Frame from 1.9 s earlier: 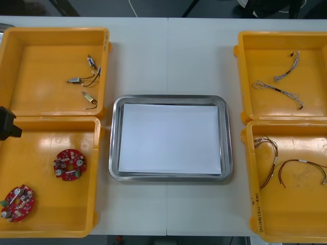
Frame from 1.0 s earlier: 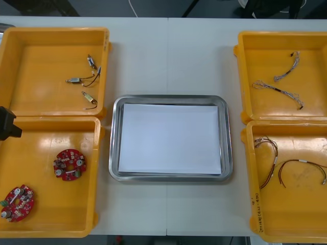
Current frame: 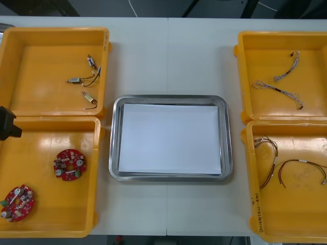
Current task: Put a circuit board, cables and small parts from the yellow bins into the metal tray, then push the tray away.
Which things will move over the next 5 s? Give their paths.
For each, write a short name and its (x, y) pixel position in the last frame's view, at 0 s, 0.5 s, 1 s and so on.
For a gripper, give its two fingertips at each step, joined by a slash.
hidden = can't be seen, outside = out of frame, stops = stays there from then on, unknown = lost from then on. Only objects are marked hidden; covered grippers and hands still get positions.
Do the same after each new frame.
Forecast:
robot's left gripper: (19, 135)/outside (19, 135)/outside (19, 135)/outside (19, 135)/outside (19, 135)/outside (19, 136)/outside (18, 142)/outside (19, 154)/outside (23, 163)/(4, 164) (19, 180)/(2, 178) (13, 180)/outside
robot's right gripper: outside outside outside outside outside outside outside outside (315, 149)/outside (308, 150)/(324, 164) (299, 151)/(312, 165)

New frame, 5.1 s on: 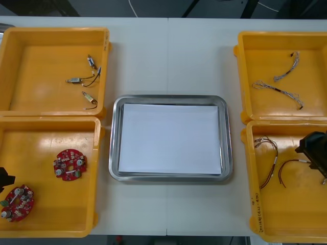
round red circuit board: (17, 204) (17, 204) (17, 204) (17, 204) (11, 204) (5, 204) (2, 194) (4, 168) (26, 153) (61, 145) (108, 149)
robot's left gripper: (13, 180)/outside (23, 185)/(7, 184) (27, 189)/(11, 188) (25, 190)/(9, 189) (26, 189)/(21, 189) (18, 194)/(13, 194) (5, 183)/outside (10, 157)/(5, 155) (34, 137)/(29, 135) (69, 132)/(64, 130) (121, 138)/(116, 135)
robot's right gripper: (297, 152)/(309, 166) (292, 151)/(301, 166) (291, 153)/(299, 168) (289, 154)/(296, 170) (289, 155)/(295, 170) (292, 162)/(292, 162) (305, 160)/(305, 161) outside outside stops

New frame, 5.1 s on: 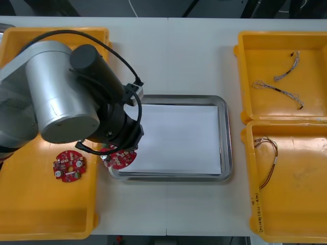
round red circuit board: (119, 152) (136, 155) (139, 156) stops
red, black and yellow cable: hidden hidden hidden hidden hidden hidden (307, 134) (272, 136) (237, 137) (214, 138) (202, 143)
robot's left gripper: (129, 139)/(124, 137) (149, 144)/(144, 141) (148, 146)/(144, 144) (154, 148)/(139, 141) (152, 140)/(136, 135) (126, 115)/(109, 112) (92, 94)/(73, 94) (70, 80)/(52, 82) (61, 76)/(43, 78) (71, 67)/(57, 77) (74, 70)/(62, 81)
robot's right gripper: outside outside outside outside outside outside (309, 146)/(309, 146) (271, 144)/(271, 144) (242, 142)/(242, 141) (217, 139)/(217, 139) (204, 139)/(204, 139)

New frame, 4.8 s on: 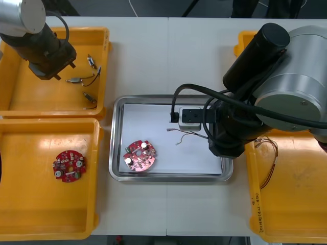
red, black and yellow cable: (207, 139) (194, 149) (190, 154) stops
small metal solenoid with wire: (78, 80) (78, 80) (78, 80) (76, 82) (76, 81) (63, 77) (56, 69) (81, 67) (115, 87) (135, 102) (138, 114)
robot's left gripper: (73, 68)/(61, 79) (76, 74)/(66, 85) (80, 79)/(70, 89) (79, 83)/(75, 87) (78, 83)/(75, 86) (67, 80)/(64, 83) (57, 71)/(52, 74) (84, 65)/(78, 66) (121, 88)/(116, 88) (142, 103)/(137, 103) (142, 113)/(137, 113)
robot's right gripper: (210, 140)/(210, 139) (197, 147)/(197, 146) (195, 153)/(195, 153) (195, 158)/(195, 157) (193, 164)/(193, 148) (205, 154)/(206, 137) (218, 132)/(222, 113) (239, 103)/(248, 84) (270, 83)/(285, 67) (298, 82)/(315, 70) (296, 92)/(311, 83)

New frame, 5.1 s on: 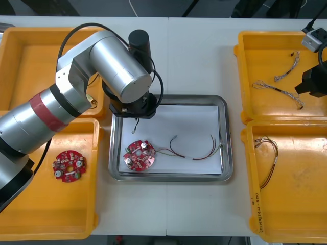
small metal solenoid with wire: (138, 116) (138, 122) stops
robot's left gripper: (142, 115)/(137, 115) (142, 122)/(138, 121) (149, 121)/(133, 120) (151, 115)/(135, 116) (138, 98)/(121, 103) (103, 81)/(86, 88) (88, 73)/(72, 82) (82, 63)/(68, 73) (77, 48)/(63, 56) (77, 43)/(63, 52) (85, 50)/(73, 59)
robot's right gripper: (297, 91)/(312, 84) (296, 89)/(311, 83) (291, 73)/(306, 69) (294, 56)/(312, 56) (297, 56)/(315, 58) (291, 64)/(306, 72) (286, 61)/(298, 72) (283, 72)/(293, 83) (279, 71)/(287, 83) stops

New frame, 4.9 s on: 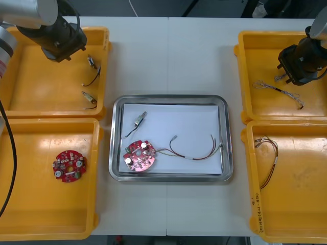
small metal solenoid with wire: (92, 63) (92, 63) (92, 63) (92, 63) (92, 64) (92, 64) (84, 66) (70, 68) (61, 70) stops
grey twisted cable: (290, 68) (290, 68) (290, 68) (290, 68) (290, 68) (290, 70) (291, 72) (293, 72) (294, 72) (292, 70) (292, 59)
robot's left gripper: (84, 50)/(71, 59) (91, 52)/(78, 61) (95, 58)/(84, 68) (100, 62)/(89, 72) (101, 66)/(94, 72) (97, 69)/(97, 69) (92, 73)/(91, 74) (69, 76)/(69, 76) (56, 82)/(55, 82) (63, 78)/(51, 87) (52, 72)/(38, 80)
robot's right gripper: (278, 70)/(285, 83) (278, 72)/(287, 84) (279, 73)/(287, 85) (279, 68)/(286, 80) (278, 74)/(284, 86) (278, 74)/(284, 87) (281, 81)/(281, 82) (283, 81)/(283, 81) (290, 75)/(290, 75) (295, 69)/(295, 69) (297, 57)/(297, 57)

